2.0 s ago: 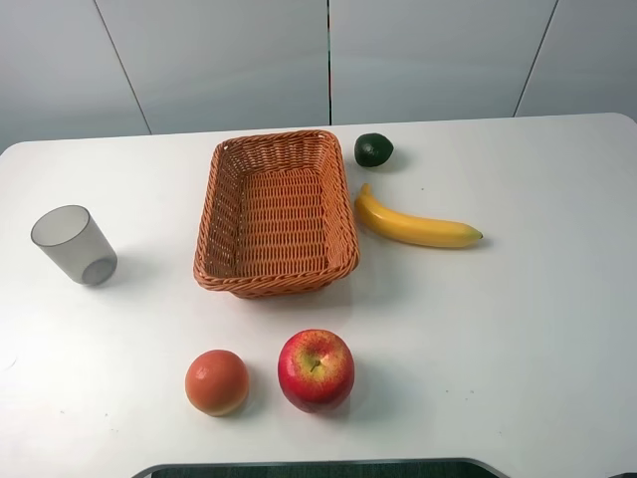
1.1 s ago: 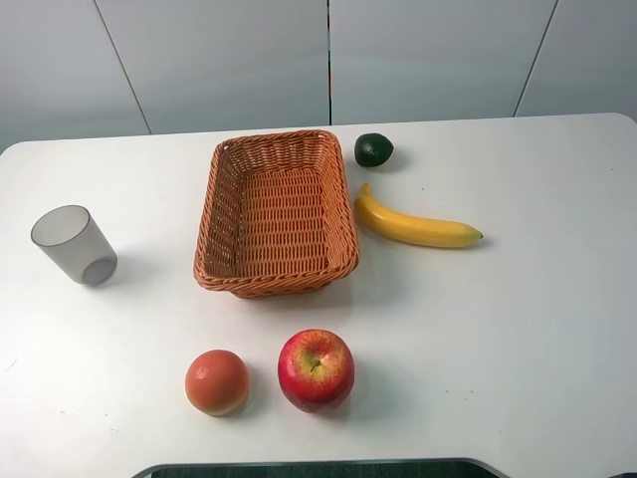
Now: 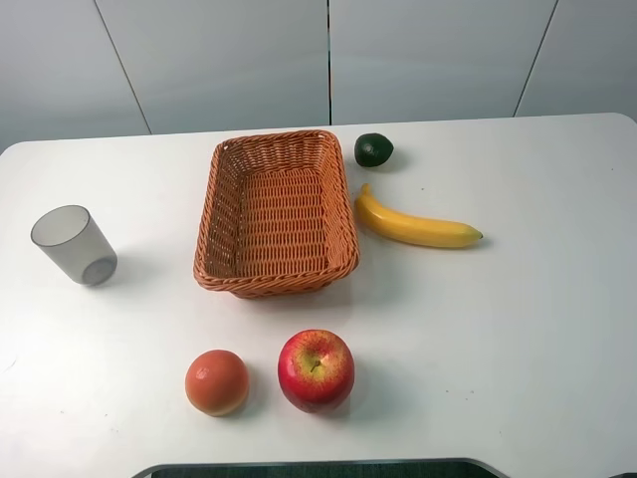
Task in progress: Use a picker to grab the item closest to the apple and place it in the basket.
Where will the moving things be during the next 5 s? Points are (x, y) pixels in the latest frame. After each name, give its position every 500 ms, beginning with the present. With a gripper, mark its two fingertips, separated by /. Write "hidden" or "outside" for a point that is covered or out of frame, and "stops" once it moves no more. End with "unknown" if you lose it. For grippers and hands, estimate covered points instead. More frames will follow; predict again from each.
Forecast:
black robot gripper: outside outside outside (601, 208)/(629, 175) (389, 369)/(433, 267) (189, 463)/(250, 333) (185, 450)/(243, 319) (182, 438)/(236, 305) (181, 437)/(233, 310) (192, 442)/(238, 321) (196, 443)/(239, 325)

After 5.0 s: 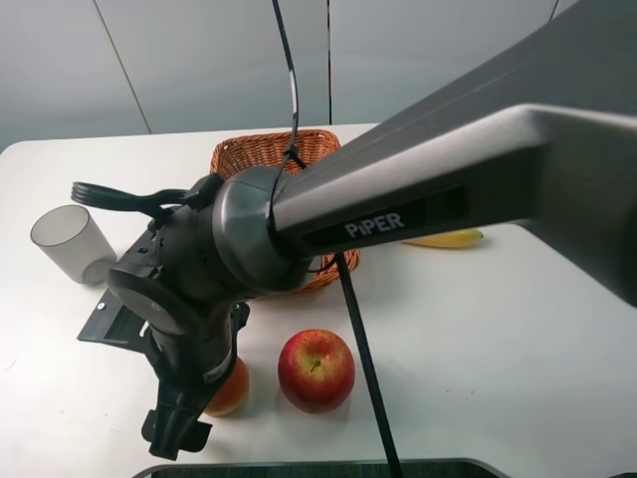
orange-red peach: (217, 382) (217, 382) (217, 382) (217, 383) (212, 353) (204, 301) (195, 249) (244, 175) (274, 138) (277, 154) (288, 176)
black robot gripper: (196, 443)/(239, 326) (199, 445)/(240, 329) (203, 437)/(238, 338) (208, 420)/(231, 351) (198, 388)/(230, 322) (181, 332)/(227, 271) (164, 276)/(225, 219) (213, 192)/(274, 152) (246, 146)/(302, 122) (251, 160)/(303, 140) (262, 182)/(314, 164)

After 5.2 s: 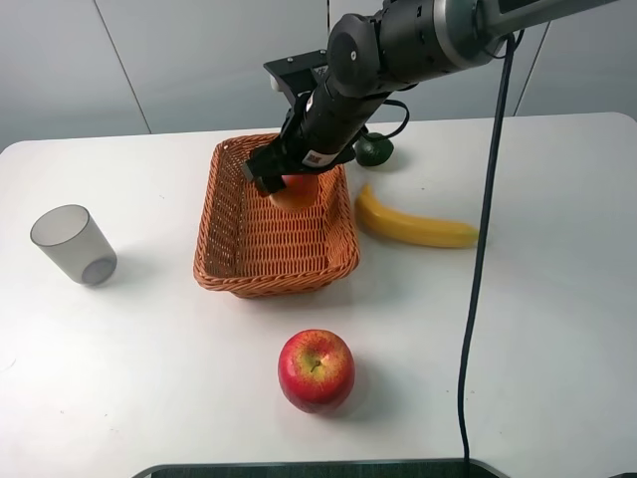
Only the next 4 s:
orange-red peach: (294, 187) (291, 208) stops
black robot gripper: (267, 193)/(320, 175) (260, 192)/(335, 163) (320, 184)/(391, 162) (447, 181)/(529, 178) (563, 186)/(625, 197) outside outside outside outside

